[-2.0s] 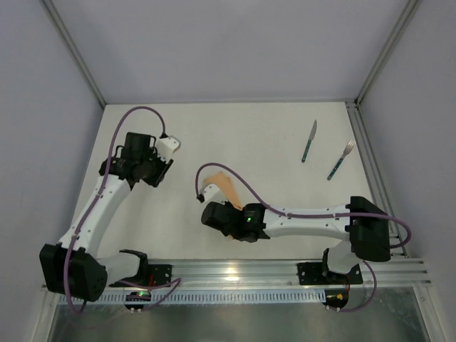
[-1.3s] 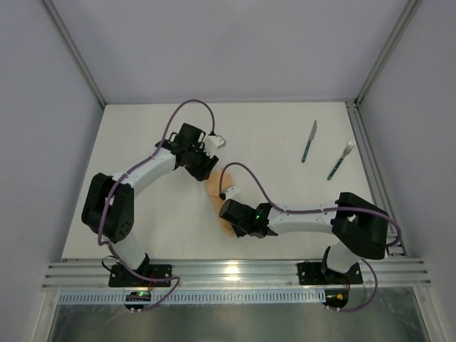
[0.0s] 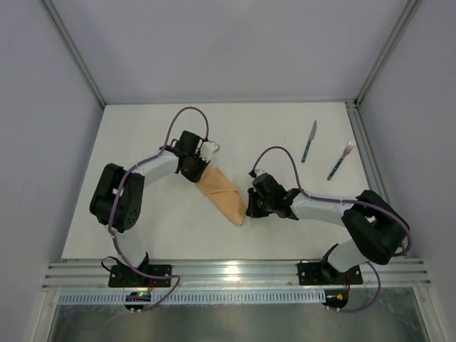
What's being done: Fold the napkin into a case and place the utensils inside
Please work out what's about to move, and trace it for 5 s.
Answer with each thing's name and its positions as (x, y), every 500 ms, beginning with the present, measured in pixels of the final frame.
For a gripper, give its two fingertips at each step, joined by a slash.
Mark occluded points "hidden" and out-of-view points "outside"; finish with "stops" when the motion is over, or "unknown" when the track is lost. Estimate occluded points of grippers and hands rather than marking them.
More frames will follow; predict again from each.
orange folded napkin: (222, 195) (218, 190) (215, 187) stops
green-handled knife: (309, 141) (309, 141) (309, 141) (309, 141) (309, 141) (308, 143) (305, 146) (281, 147) (226, 143) (208, 141) (206, 142)
robot's left gripper: (198, 179)/(199, 180) (182, 178)/(188, 182) (191, 163)/(193, 164) (191, 173)/(192, 175) (189, 163)/(196, 167) (182, 143)/(193, 149) (179, 150)/(190, 157) (185, 169)/(193, 177) (187, 166)/(197, 178) (194, 166)/(199, 171) (192, 168)/(193, 168)
robot's right gripper: (248, 213)/(249, 213) (247, 180)/(254, 178) (238, 188)/(238, 188) (241, 196)/(241, 196) (262, 155)/(280, 157) (298, 142)/(313, 147) (306, 147)/(306, 147) (267, 145)/(267, 146) (213, 151)/(214, 152) (204, 151)/(205, 151) (196, 156)/(206, 156)

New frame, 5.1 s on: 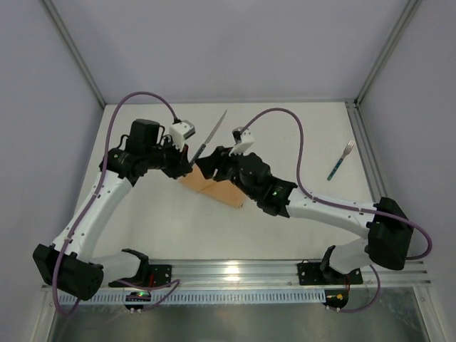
green-handled knife: (206, 142) (207, 177) (209, 190) hidden (243, 197) (242, 197) (240, 195) (235, 192) (232, 190) (235, 191) (236, 192)
robot's left gripper: (192, 169)/(192, 169) (189, 198)/(189, 198) (187, 207)/(187, 207) (185, 201)/(188, 207) (175, 168)/(187, 179) (180, 168)/(189, 175) (180, 169)/(189, 175) (185, 175)/(187, 176) stops
robot's right gripper: (197, 160)/(208, 158) (213, 195)/(213, 176) (201, 194)/(197, 182) (201, 193)/(201, 190) (232, 197)/(233, 195) (232, 198)/(233, 196) (234, 198)/(235, 196) (229, 194)/(230, 192) (223, 190)/(224, 188) (227, 189)/(232, 183) (259, 206)/(264, 202)

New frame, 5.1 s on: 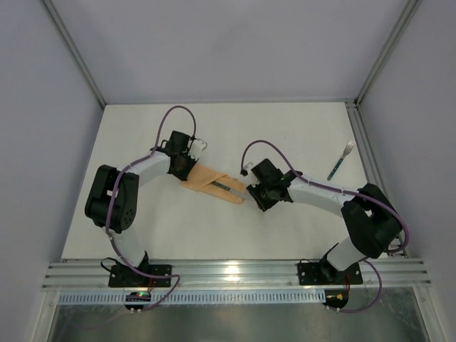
orange folded napkin: (213, 182) (213, 182) (214, 180) (214, 174) stops
green-handled knife: (236, 192) (236, 192) (238, 190) (235, 183) (232, 179) (229, 174) (216, 172) stops
robot's left gripper: (185, 176)/(187, 177) (185, 176)/(187, 177) (186, 176)/(188, 177) (185, 176)/(186, 177) (185, 176)/(185, 176) (185, 175)/(185, 175) (186, 175)/(186, 175) (186, 175)/(186, 175) (186, 175)/(187, 175) (183, 167)/(189, 171) (179, 157)/(186, 163)
robot's right gripper: (260, 207)/(265, 203) (254, 204)/(257, 202) (255, 201)/(256, 200) (256, 195)/(257, 194) (254, 182)/(254, 182) (249, 178)/(249, 178) (241, 176)/(241, 176) (240, 177)/(241, 175) (242, 168)/(244, 165) (317, 134)/(329, 136) (336, 161)/(343, 166)

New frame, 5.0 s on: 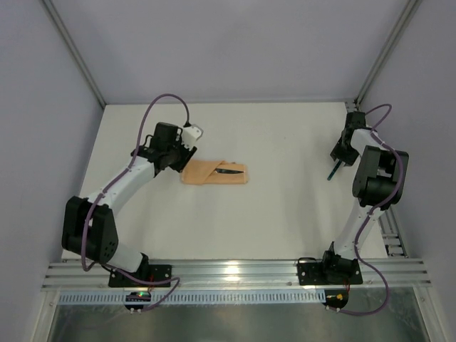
green-handled fork: (341, 160) (296, 147) (253, 139) (218, 150) (208, 149) (206, 156) (205, 179) (217, 182) (222, 183) stops
robot's left gripper: (180, 158)/(186, 164) (178, 161)/(185, 167) (194, 174)/(200, 186) (196, 169)/(203, 182) (191, 161)/(193, 162) (192, 166)/(193, 168) (196, 186)/(197, 187) (206, 190)/(206, 190) stops
robot's right gripper: (336, 161)/(345, 166) (333, 164)/(335, 165) (250, 140)/(251, 140) (216, 148)/(217, 149) (207, 150)/(207, 151) (210, 158)/(214, 161) (249, 161)/(256, 156) (221, 200)/(222, 189) (221, 192)/(223, 182) (222, 191)/(224, 179) (225, 183)/(225, 182)

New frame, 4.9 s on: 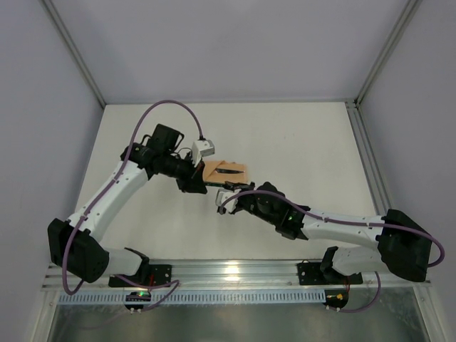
green-handled fork: (223, 185) (230, 182) (237, 179) (235, 177) (227, 179) (227, 182) (226, 182) (225, 182) (225, 186) (224, 188) (228, 180)
robot's left gripper: (207, 191)/(207, 191) (192, 173)/(200, 181) (176, 165)/(185, 169) (189, 172)/(196, 178) (196, 167)/(203, 181) (198, 176)/(202, 186) (201, 183)/(202, 185) (203, 186)/(203, 186) (203, 187)/(203, 187) (204, 187)/(204, 187) (203, 184)/(204, 184)
robot's right gripper: (225, 183)/(225, 182) (232, 172)/(232, 172) (239, 180)/(239, 180) (242, 180)/(242, 180) (230, 180)/(230, 180) (229, 183)/(229, 183) (229, 182)/(229, 182) (232, 190)/(231, 178) (226, 199)/(229, 184) (219, 192)/(223, 180) (221, 188)/(221, 187)

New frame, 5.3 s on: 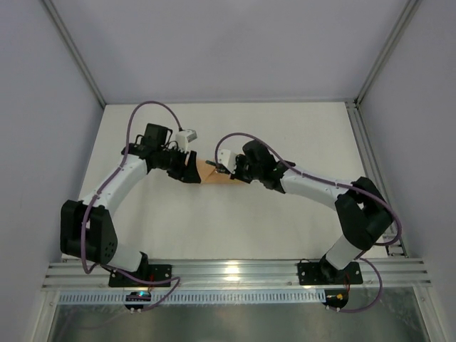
green-handled fork: (232, 172) (243, 177) (243, 178) (243, 178) (239, 175) (237, 175) (228, 173) (218, 174) (218, 175) hidden (219, 175)
robot's left gripper: (192, 177)/(200, 181) (177, 165)/(187, 167) (179, 171)/(184, 172) (182, 174)/(183, 174) (183, 176)/(184, 176) (184, 178)/(184, 178) (184, 178)/(185, 178) (185, 176)/(186, 177) (183, 175)/(185, 176) stops
robot's right gripper: (233, 174)/(233, 172) (245, 179)/(245, 178) (246, 181)/(246, 180) (246, 181)/(246, 180) (242, 177)/(242, 175) (240, 179)/(240, 177) (228, 177)/(227, 176) (220, 176)/(219, 175) (221, 177)/(220, 167) (229, 165)/(232, 154) (247, 165)/(251, 164)

